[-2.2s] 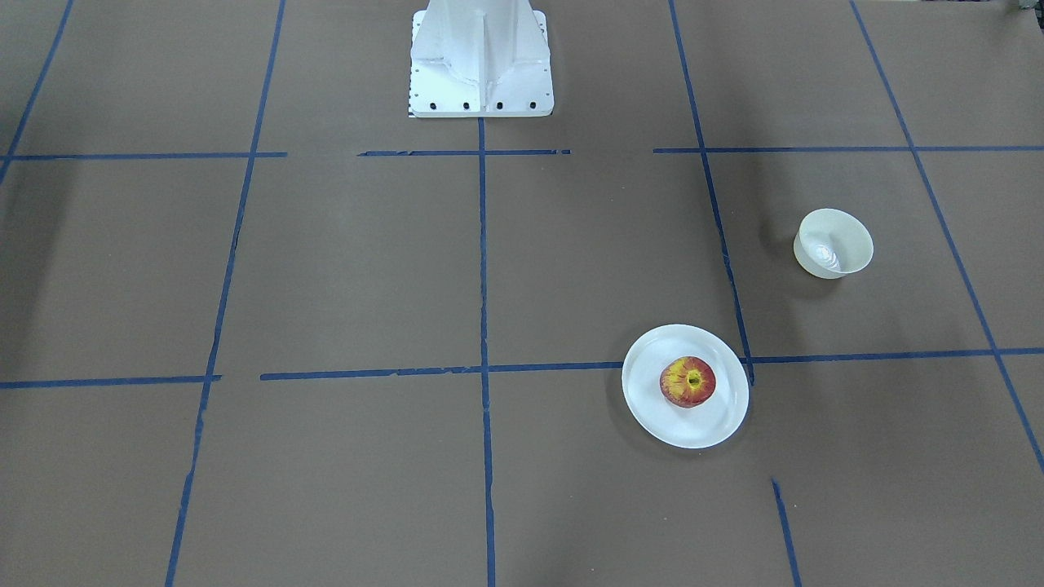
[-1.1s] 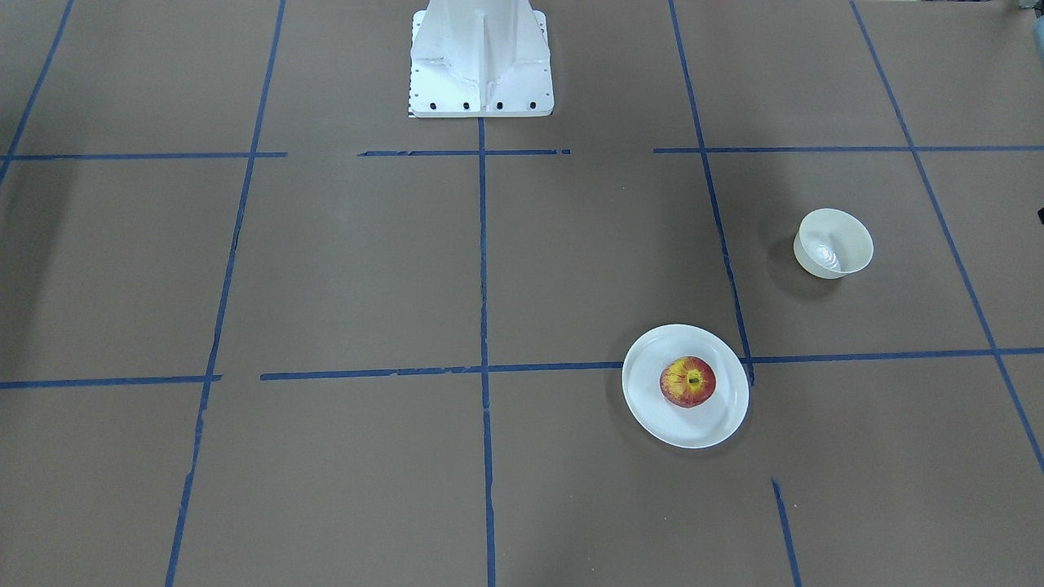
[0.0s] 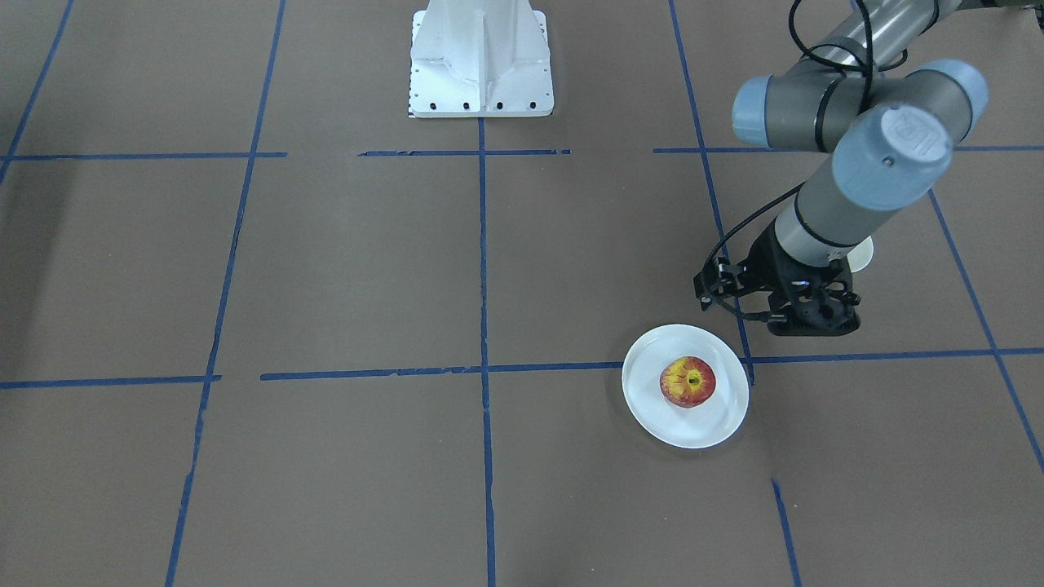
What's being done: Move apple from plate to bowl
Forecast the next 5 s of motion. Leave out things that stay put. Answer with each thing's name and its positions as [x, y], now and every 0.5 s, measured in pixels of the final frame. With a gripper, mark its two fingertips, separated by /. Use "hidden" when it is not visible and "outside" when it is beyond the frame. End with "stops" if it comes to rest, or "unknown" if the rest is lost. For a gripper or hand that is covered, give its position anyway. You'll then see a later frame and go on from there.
red-yellow apple: [687, 382] [687, 382] [687, 382] [692, 380] [703, 377] [715, 374] [738, 353] [779, 308] [820, 264] [846, 237] [843, 244]
black robot gripper: [736, 300]/[801, 313] [708, 330]/[770, 344] [681, 360]/[739, 374] [672, 373]/[727, 388] [682, 369]/[735, 384] [692, 366]/[744, 380] [715, 345]/[766, 358] [756, 301]/[806, 310] [797, 257]/[846, 263] [823, 228]/[872, 231] [821, 227]/[872, 230]

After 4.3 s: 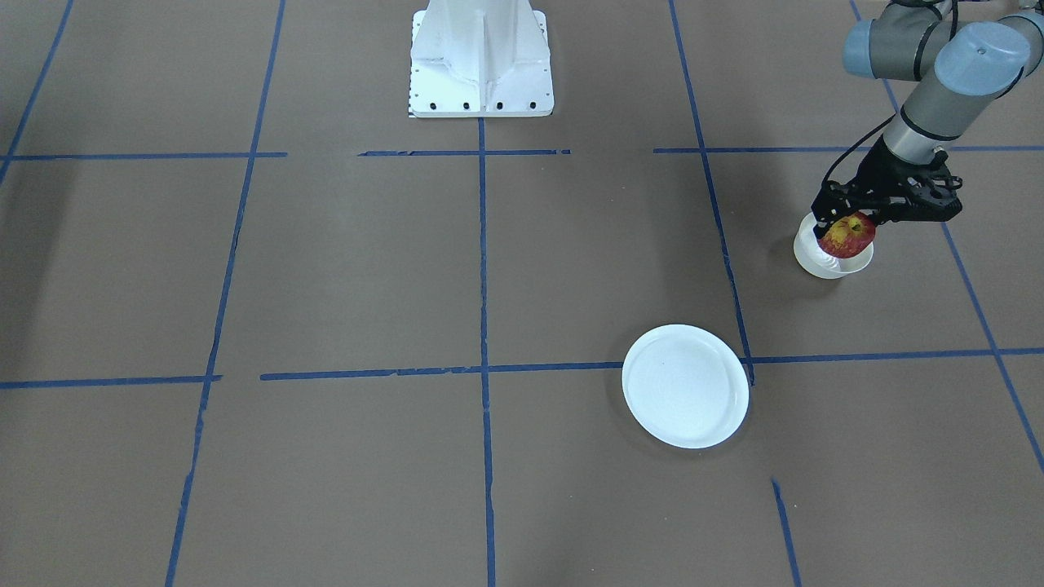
red-yellow apple: [847, 235] [844, 242] [841, 249] stops

